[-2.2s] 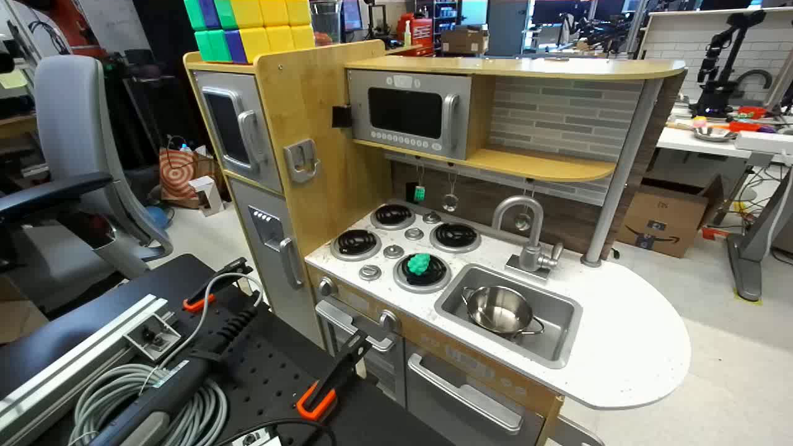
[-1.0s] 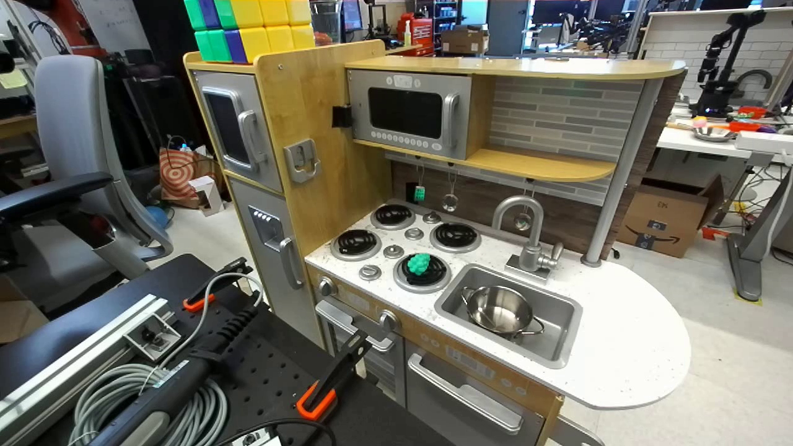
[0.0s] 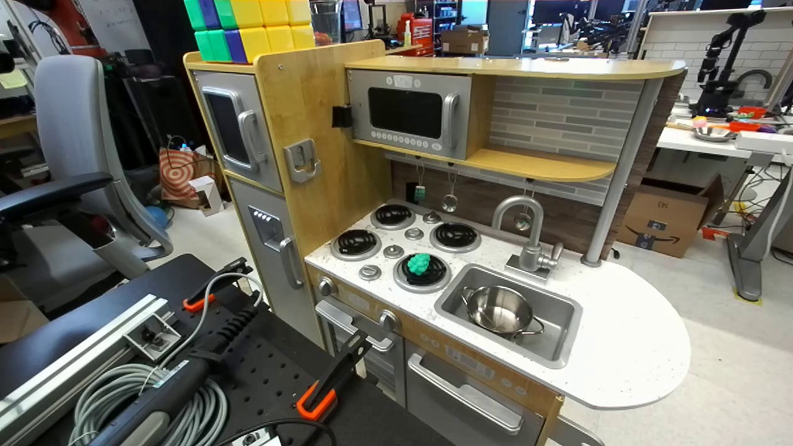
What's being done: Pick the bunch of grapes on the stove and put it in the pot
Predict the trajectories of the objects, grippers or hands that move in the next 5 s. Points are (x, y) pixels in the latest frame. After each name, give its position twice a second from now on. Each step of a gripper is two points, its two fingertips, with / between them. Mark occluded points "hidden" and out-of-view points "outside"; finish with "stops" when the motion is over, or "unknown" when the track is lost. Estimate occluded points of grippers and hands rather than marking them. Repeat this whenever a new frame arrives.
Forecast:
gripper: outside outside outside outside outside (458, 13)/outside (465, 47)/(404, 29) (465, 46)/(404, 28) (461, 69)/(402, 49) (431, 115)/(384, 98) (428, 142)/(391, 125)

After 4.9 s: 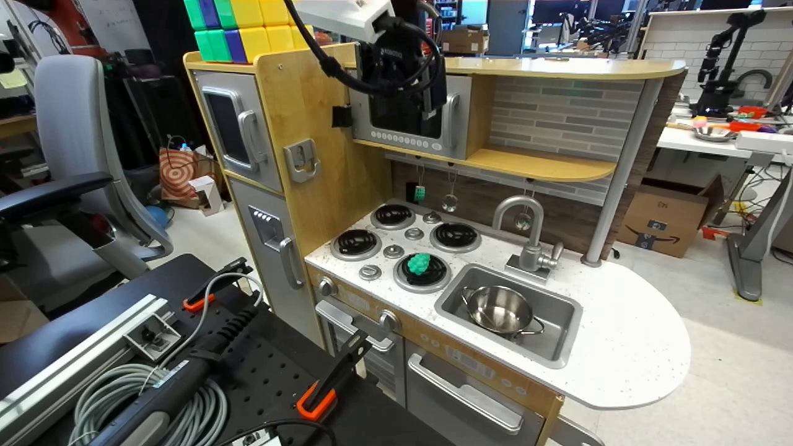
gripper: (424, 133)/(385, 115) (441, 166)/(405, 152) (439, 162)/(403, 149) (433, 184)/(398, 170) (428, 220)/(395, 209) (425, 233)/(396, 224) (433, 254)/(405, 245) (439, 251)/(412, 242) (435, 265)/(409, 256) (443, 270)/(429, 267) (444, 263)/(431, 259)

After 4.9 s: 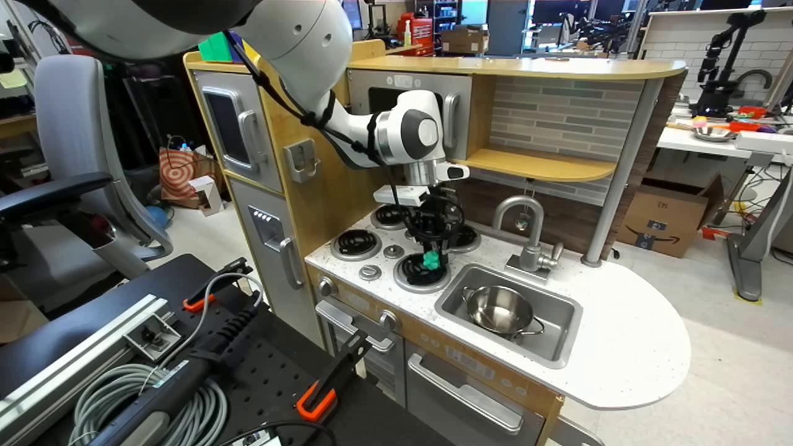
green toy grape bunch: (431, 259) (429, 272) (443, 290) (451, 291) (470, 282) (480, 277) (481, 288) (484, 297) (493, 292) (492, 306) (491, 318)
gripper: (445, 263)/(431, 259) (440, 273)/(427, 268) (455, 302)/(443, 293) (461, 306)/(452, 294) (477, 293)/(468, 280) (492, 288)/(485, 275) (484, 295)/(481, 284) (486, 309)/(486, 297) (495, 302)/(495, 291) (493, 295)/(493, 278) (495, 264)/(485, 240)

